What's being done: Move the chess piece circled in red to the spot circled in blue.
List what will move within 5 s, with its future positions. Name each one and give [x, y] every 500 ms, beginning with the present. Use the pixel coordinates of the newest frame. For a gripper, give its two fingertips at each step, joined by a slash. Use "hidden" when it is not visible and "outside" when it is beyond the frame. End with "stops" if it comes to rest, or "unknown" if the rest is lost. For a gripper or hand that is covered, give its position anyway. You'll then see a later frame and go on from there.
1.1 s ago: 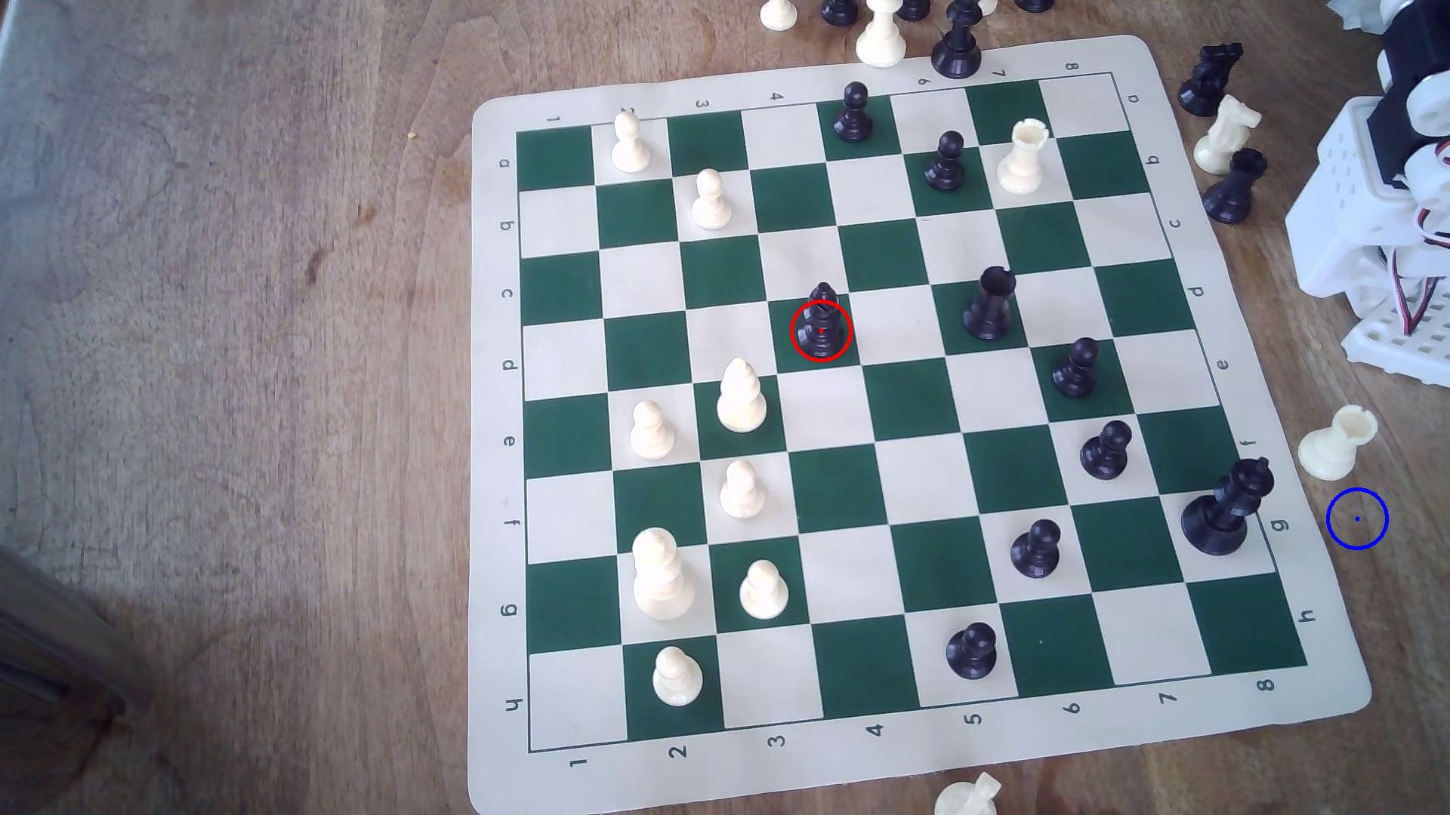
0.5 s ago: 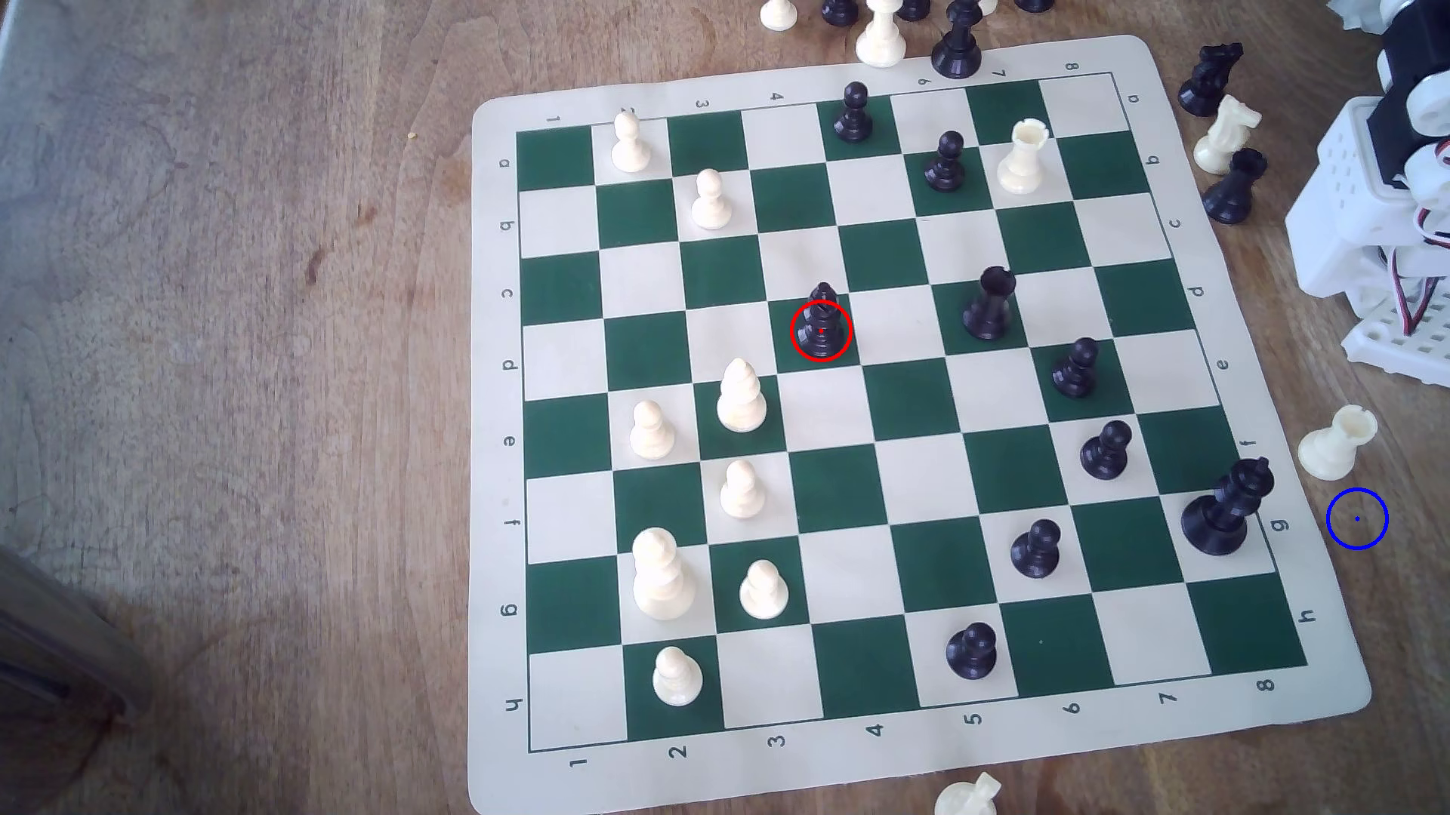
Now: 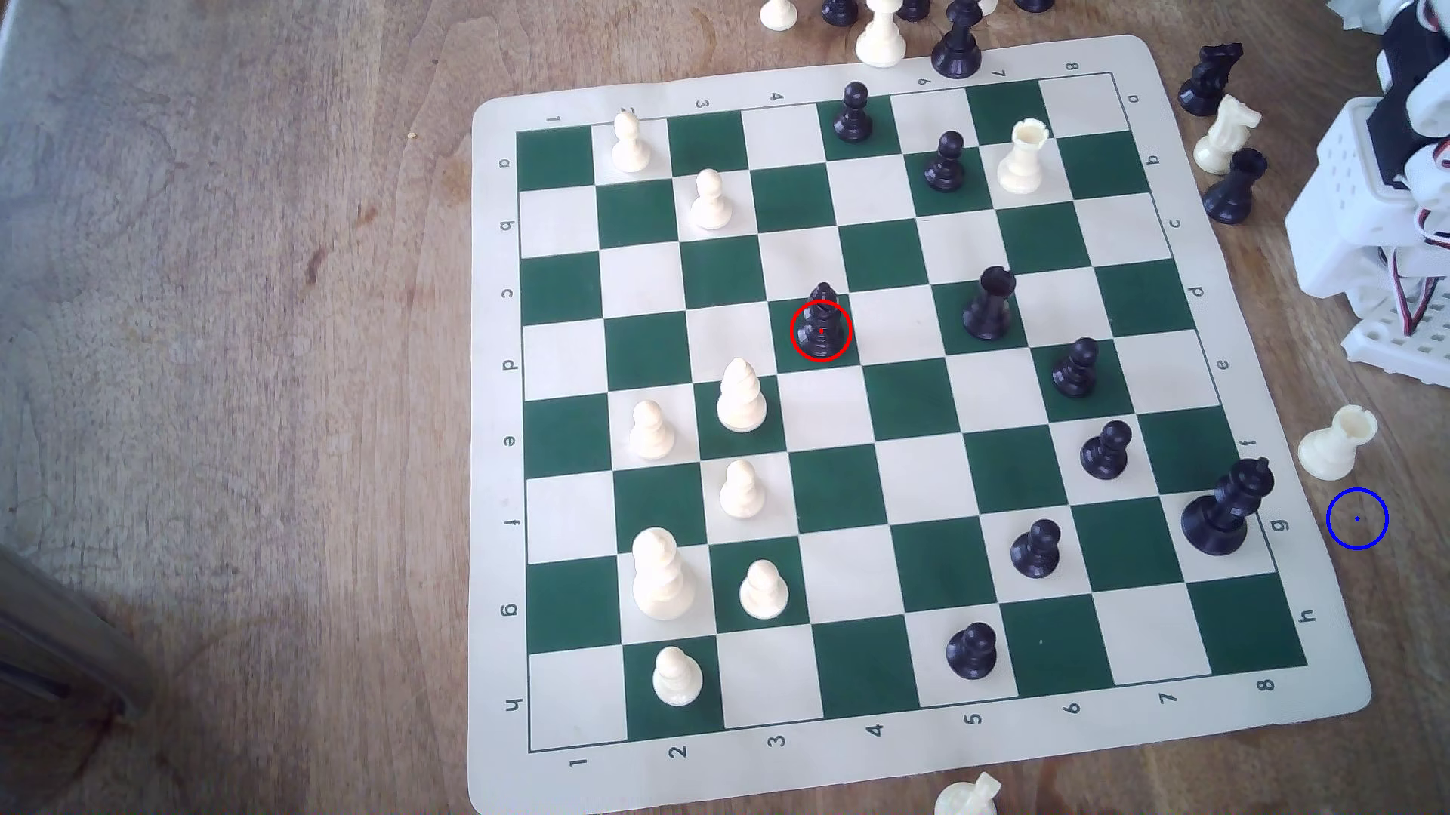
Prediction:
black chess bishop: [820, 324] [820, 324] [820, 324] [820, 324] [820, 324] [820, 324] [820, 324] [820, 324] [820, 323] [823, 318] [903, 332]
gripper: outside [941, 2]/[941, 15] [870, 145]/[874, 175] [815, 218]/[819, 262] [817, 252]/[819, 298] [815, 292]/[818, 335] [803, 293]/[804, 336] [813, 300]/[815, 332] [808, 307]/[810, 341] [807, 298]/[808, 311] [810, 219]/[811, 233]

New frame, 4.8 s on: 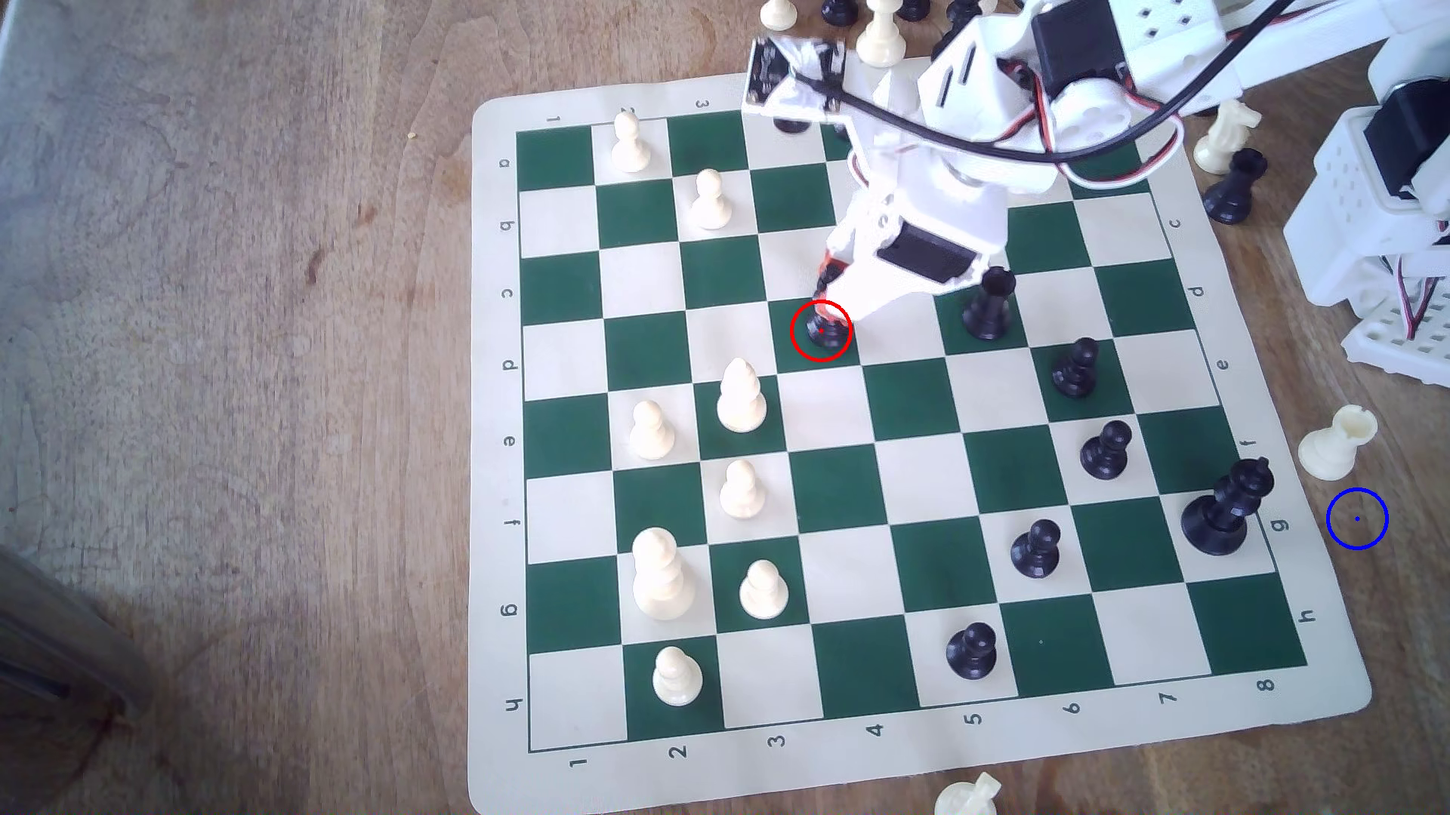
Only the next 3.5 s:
black chess bishop: [827, 312] [1016, 361] [1206, 409] [1396, 457] [1373, 488] [1358, 495] [1351, 490] [1348, 489]
gripper: [816, 290]/[817, 303] [1031, 222]/[1038, 238] [1297, 362]/[1312, 376] [1385, 441]/[1405, 453] [1372, 490]/[1391, 500] [1346, 483]/[1364, 492] [1336, 483]/[1353, 493] [1328, 486]/[1380, 515]

